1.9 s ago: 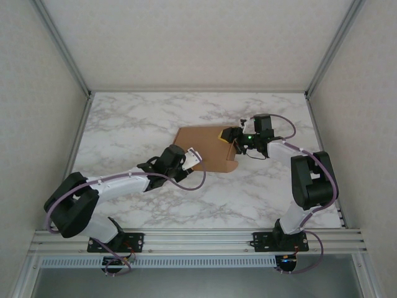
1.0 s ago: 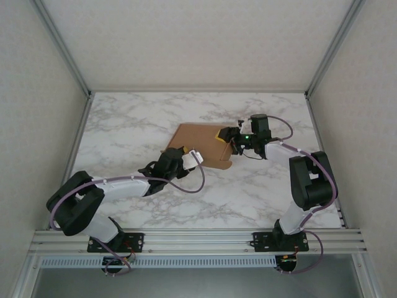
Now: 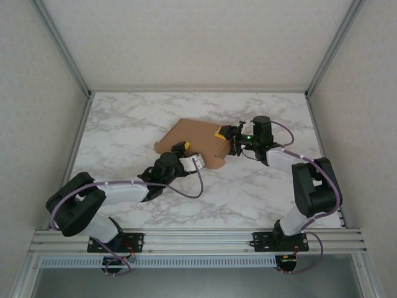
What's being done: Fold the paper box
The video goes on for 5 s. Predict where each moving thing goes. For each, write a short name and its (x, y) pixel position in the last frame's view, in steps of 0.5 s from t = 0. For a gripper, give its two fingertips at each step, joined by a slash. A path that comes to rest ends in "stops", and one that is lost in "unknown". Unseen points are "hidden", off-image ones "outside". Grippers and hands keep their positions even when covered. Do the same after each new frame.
brown cardboard box: (195, 142) (194, 137) (195, 139) (199, 152) (203, 164) stops
robot's left gripper: (189, 144)/(196, 159) (188, 137)/(194, 146) (190, 135)/(195, 146) (189, 140)/(192, 152) (197, 157)/(197, 170) (205, 159)/(206, 173) (210, 149)/(213, 173) (210, 134)/(217, 160) (174, 105)/(200, 121) (137, 122)/(163, 131) (137, 146)/(157, 157)
robot's right gripper: (215, 134)/(217, 144) (215, 129)/(216, 139) (220, 131)/(224, 148) (245, 152)/(257, 164) (237, 133)/(241, 135) (205, 149)/(206, 150) (203, 149)/(207, 151) (205, 140)/(214, 143) (231, 116)/(251, 117) (244, 142)/(258, 134) (249, 168)/(256, 158)

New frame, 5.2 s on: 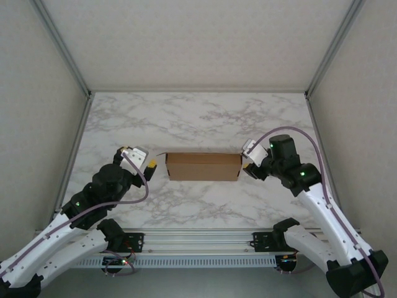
brown cardboard box: (204, 166) (204, 166) (204, 166) (204, 166) (204, 165) (205, 163) stops
robot's left gripper: (133, 149)/(152, 159) (143, 155)/(157, 165) (150, 150)/(162, 161) (151, 145)/(163, 155) (152, 143)/(162, 150) (158, 146)/(163, 150) (164, 146)/(166, 147) (165, 141)/(165, 141) (166, 141)/(166, 141) (166, 142)/(166, 142) (165, 146)/(165, 146)
robot's right gripper: (246, 165)/(253, 155) (244, 159)/(250, 151) (246, 156)/(252, 148) (245, 156)/(251, 149) (243, 154)/(248, 149) (243, 153)/(244, 152) (243, 153)/(243, 153) (241, 150)/(241, 150) (241, 147)/(241, 147) stops

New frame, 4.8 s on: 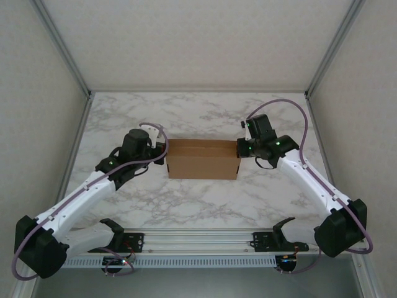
robot's left gripper: (165, 145)/(165, 145) (165, 147)/(165, 147) (167, 150)/(167, 150) (167, 157)/(167, 157) (166, 157)/(166, 157) (167, 158)/(167, 158) (166, 158)/(168, 159) (163, 158)/(174, 162) (155, 150)/(169, 148) (162, 159)/(171, 156) (163, 161)/(170, 158)
robot's right gripper: (241, 147)/(241, 147) (241, 147)/(241, 147) (241, 147)/(241, 147) (239, 150)/(243, 150) (230, 154)/(247, 150) (235, 142)/(243, 142) (237, 149)/(244, 149) (238, 149)/(244, 149) (238, 150)/(244, 150) (237, 152)/(244, 152) (237, 155)/(245, 155)

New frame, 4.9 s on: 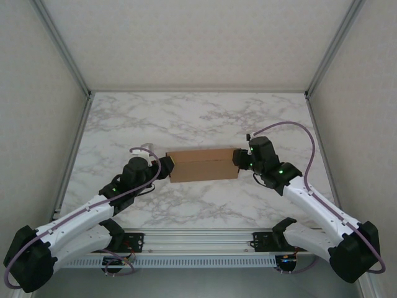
brown cardboard box: (203, 165) (203, 165) (202, 168) (201, 171) (200, 173) (187, 163) (184, 160) (184, 160) (189, 157) (196, 153) (197, 152)
robot's left gripper: (163, 161)/(171, 158) (163, 160)/(170, 158) (164, 159)/(169, 158) (162, 170)/(164, 169) (162, 176)/(164, 175) (162, 191)/(163, 191) (153, 187)/(163, 183) (153, 175)/(162, 168) (157, 166)/(164, 159) (163, 148)/(172, 142) (153, 141)/(169, 132)
robot's right gripper: (236, 154)/(244, 154) (239, 155)/(245, 156) (238, 155)/(241, 156) (239, 169)/(239, 169) (239, 176)/(239, 176) (241, 197)/(241, 197) (232, 185)/(241, 185) (208, 135)/(222, 135) (207, 140)/(215, 140) (222, 150)/(230, 151) (223, 147)/(238, 150)

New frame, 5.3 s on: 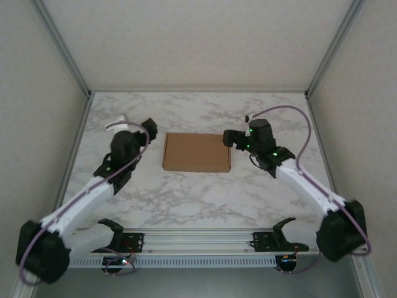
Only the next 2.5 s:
robot's left gripper: (128, 129)/(147, 119) (96, 149)/(117, 140) (104, 147)/(126, 141) stops
robot's right gripper: (228, 134)/(248, 136) (237, 135)/(259, 129) (251, 135)/(273, 133) (257, 150)/(276, 151) (257, 146)/(277, 146) (256, 146)/(276, 146)

